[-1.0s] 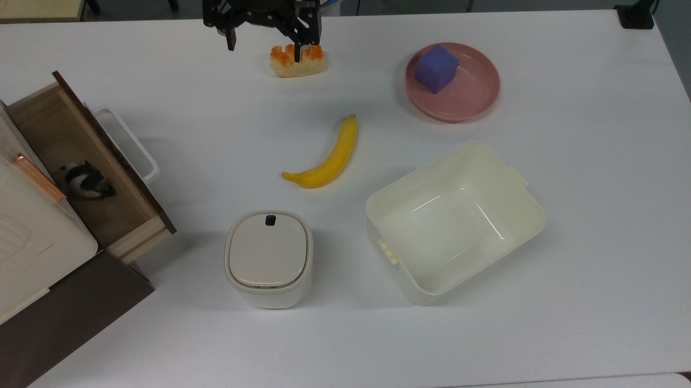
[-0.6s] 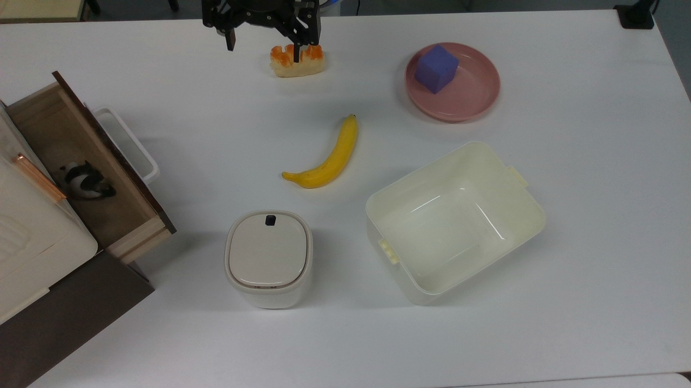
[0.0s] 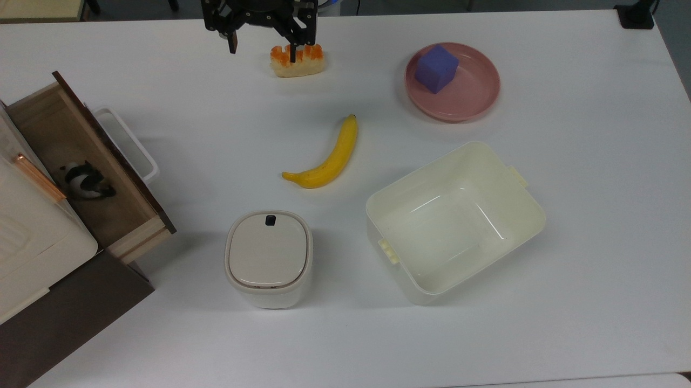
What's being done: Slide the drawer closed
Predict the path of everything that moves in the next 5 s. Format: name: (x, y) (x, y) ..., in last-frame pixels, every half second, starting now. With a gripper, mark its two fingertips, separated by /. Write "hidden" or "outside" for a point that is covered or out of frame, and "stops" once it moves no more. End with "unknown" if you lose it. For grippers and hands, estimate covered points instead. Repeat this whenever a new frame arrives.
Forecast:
wooden drawer with white handle: (86, 170) (86, 170) (86, 170) (86, 170) (86, 170) (83, 172) (75, 177) (47, 194) (35, 201) stops
gripper: (235, 48)/(291, 56) (258, 57)/(269, 58) (259, 64)/(260, 64) (214, 96)/(215, 96) (173, 112)/(173, 113) (150, 135)/(151, 135) (139, 147)/(139, 148) (99, 162)/(99, 162) (88, 170)/(88, 170) (96, 175)/(96, 175) (198, 160)/(198, 161)

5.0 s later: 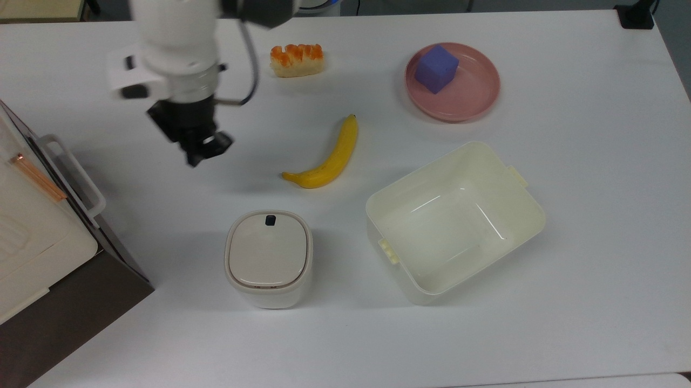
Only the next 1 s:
gripper: (196, 161)/(196, 161) (249, 94)/(254, 95) (237, 45)/(279, 50)

